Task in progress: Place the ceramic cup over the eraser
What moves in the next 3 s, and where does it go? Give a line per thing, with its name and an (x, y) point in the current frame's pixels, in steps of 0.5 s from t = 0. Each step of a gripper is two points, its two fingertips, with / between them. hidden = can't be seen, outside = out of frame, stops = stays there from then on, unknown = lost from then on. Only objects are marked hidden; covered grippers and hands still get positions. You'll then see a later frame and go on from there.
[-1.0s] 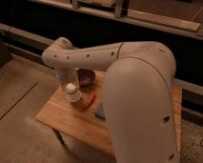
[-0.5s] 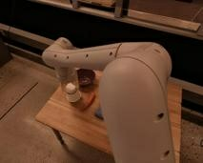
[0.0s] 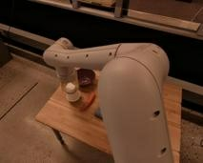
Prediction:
robot's right gripper: (71, 88)/(72, 88) (71, 88)/(73, 88) (70, 89)/(72, 89) (65, 90)/(76, 87) (60, 91)/(82, 85) (60, 91)/(82, 85) (58, 87)/(80, 82)

